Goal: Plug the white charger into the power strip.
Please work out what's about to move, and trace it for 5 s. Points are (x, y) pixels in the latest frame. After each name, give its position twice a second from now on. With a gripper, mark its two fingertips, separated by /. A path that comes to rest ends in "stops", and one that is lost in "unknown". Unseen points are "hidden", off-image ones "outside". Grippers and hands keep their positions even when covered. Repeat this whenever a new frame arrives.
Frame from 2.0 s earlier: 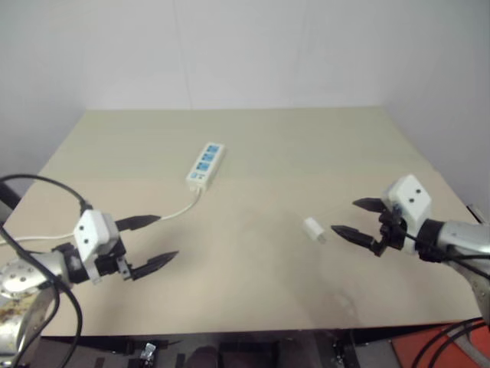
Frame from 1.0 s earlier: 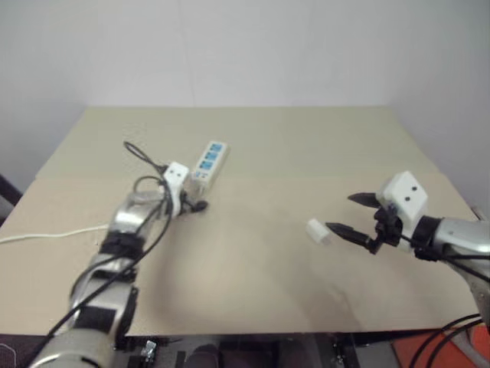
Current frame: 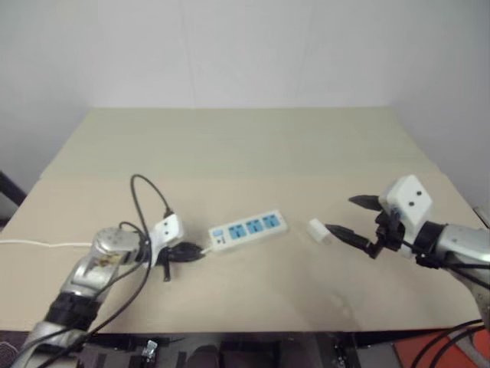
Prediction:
white power strip with blue sockets: (248, 231) (248, 231) (253, 229) (254, 238) (256, 255) (258, 261) (256, 261) (255, 260) (252, 259) stops
white charger: (318, 231) (318, 231) (320, 233) (320, 232) (318, 231) (318, 231) (317, 232) (311, 221) (273, 214) (243, 225) (234, 235)
left gripper: (203, 248)/(206, 255) (212, 221)/(219, 255) (227, 218)/(236, 247) (231, 225)/(238, 255) (233, 240)/(236, 270) (234, 245)/(236, 276) (234, 245)/(235, 276) (232, 245)/(234, 276) (229, 244)/(231, 275) stops
right gripper: (348, 199)/(324, 225) (345, 198)/(321, 223) (341, 196)/(316, 222) (331, 193)/(312, 214) (316, 190)/(307, 200) (314, 212)/(304, 222) (316, 224)/(299, 235) (310, 217)/(299, 224) (269, 208)/(260, 218) (238, 217)/(231, 230) (230, 227)/(223, 241)

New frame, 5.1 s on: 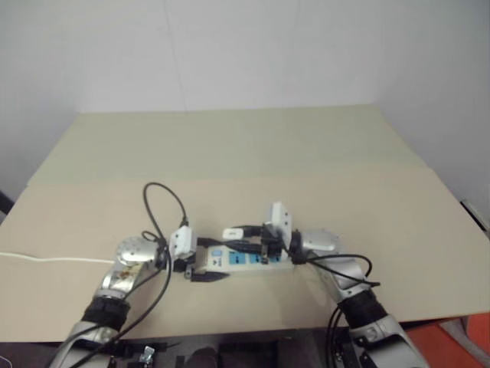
white charger: (234, 237) (233, 238) (234, 241) (234, 241) (235, 245) (237, 247) stops
left gripper: (227, 244)/(230, 275) (228, 245)/(230, 276) (229, 245)/(232, 277) (230, 245)/(233, 277) (230, 245)/(233, 277) (230, 247)/(233, 278) (230, 248)/(234, 278) (230, 248)/(233, 279) (223, 248)/(227, 280) (197, 236)/(202, 271) (173, 236)/(180, 269)
right gripper: (229, 228)/(222, 243) (229, 228)/(222, 243) (230, 231)/(222, 245) (230, 231)/(223, 246) (230, 235)/(224, 250) (233, 238)/(226, 253) (235, 241)/(228, 255) (237, 240)/(231, 258) (244, 234)/(240, 264) (292, 212)/(285, 243) (335, 213)/(325, 243)

